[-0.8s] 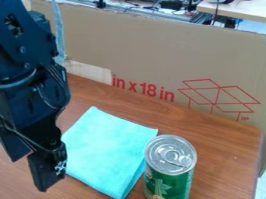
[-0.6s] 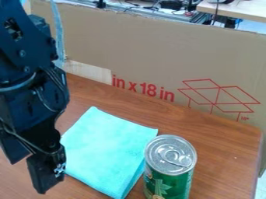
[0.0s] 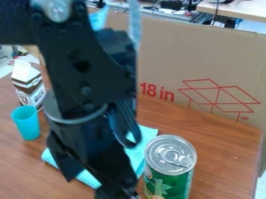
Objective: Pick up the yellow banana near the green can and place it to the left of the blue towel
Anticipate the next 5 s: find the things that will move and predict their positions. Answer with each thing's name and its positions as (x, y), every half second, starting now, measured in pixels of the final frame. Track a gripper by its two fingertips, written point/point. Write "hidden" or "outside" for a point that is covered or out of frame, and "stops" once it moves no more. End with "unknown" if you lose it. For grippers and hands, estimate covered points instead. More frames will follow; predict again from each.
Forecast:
black robot gripper: (114, 197)/(69, 181) outside outside outside outside outside (127, 176)/(111, 163) outside outside outside outside

